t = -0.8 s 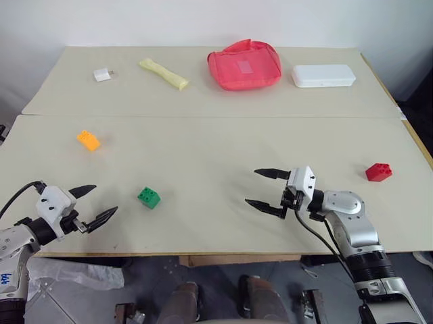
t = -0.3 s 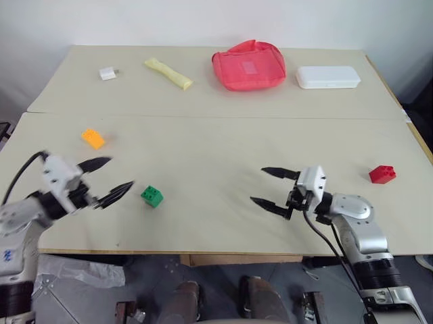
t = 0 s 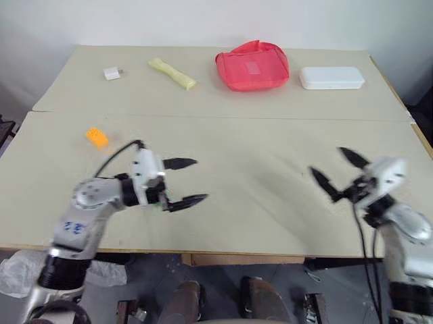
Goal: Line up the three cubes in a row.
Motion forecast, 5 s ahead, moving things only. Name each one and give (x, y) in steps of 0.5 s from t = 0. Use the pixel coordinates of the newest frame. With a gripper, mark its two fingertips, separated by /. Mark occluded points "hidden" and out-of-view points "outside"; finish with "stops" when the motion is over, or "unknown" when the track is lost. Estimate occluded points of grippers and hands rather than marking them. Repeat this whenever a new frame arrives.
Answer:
red toy block: hidden (374, 168) (379, 171) (325, 175) (271, 178) (249, 180) (249, 180) (249, 180) (250, 180) (253, 181) (254, 181)
green toy block: (155, 196) hidden (152, 196) (151, 196) (151, 197) (149, 198) (149, 198) (149, 198) (150, 197) (153, 175) (184, 173)
orange toy block: (97, 138) (89, 142) (93, 140) (93, 140) (92, 140) (89, 141) (88, 141) (88, 141) (90, 140) (94, 139) (96, 138)
left gripper: (198, 161)/(208, 195) (216, 175)/(223, 208) (212, 178)/(221, 211) (199, 173)/(210, 206) (186, 169)/(199, 200) (172, 164)/(188, 194) (94, 210)/(118, 227) (96, 211)/(121, 227) (135, 196)/(152, 209) (147, 173)/(157, 184) (180, 169)/(184, 182)
right gripper: (338, 147)/(310, 167) (411, 175)/(373, 180) (383, 164)/(371, 161) (323, 168)/(317, 172) (264, 172)/(263, 183) (240, 167)/(242, 191) (230, 166)/(234, 200) (239, 169)/(242, 207) (250, 174)/(250, 211) (259, 179)/(256, 215) (273, 181)/(265, 215)

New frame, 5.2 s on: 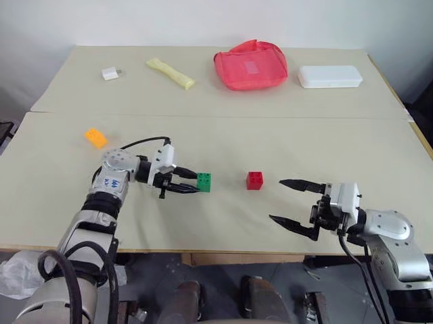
green toy block: (204, 182) (215, 178) (206, 179) (213, 179) stops
orange toy block: (96, 138) (99, 136) (84, 142) (95, 138) (97, 137) (97, 137) hidden (98, 132) (146, 145) (172, 174) (179, 177)
left gripper: (201, 177)/(202, 190) (212, 173)/(213, 186) (186, 162)/(191, 188) (76, 198)/(106, 202) (47, 189)/(83, 181) (78, 144)/(104, 144) (88, 137)/(108, 134) (93, 136)/(104, 131) (141, 145)/(149, 155) (169, 170)/(172, 183) (175, 170)/(177, 188)
right gripper: (279, 182)/(269, 215) (294, 186)/(279, 216) (276, 174)/(262, 207) (246, 162)/(236, 195) (240, 159)/(231, 192) (242, 163)/(233, 195) (243, 163)/(233, 196) (244, 162)/(233, 194) (263, 166)/(250, 197) (273, 172)/(260, 203) (278, 174)/(264, 205)

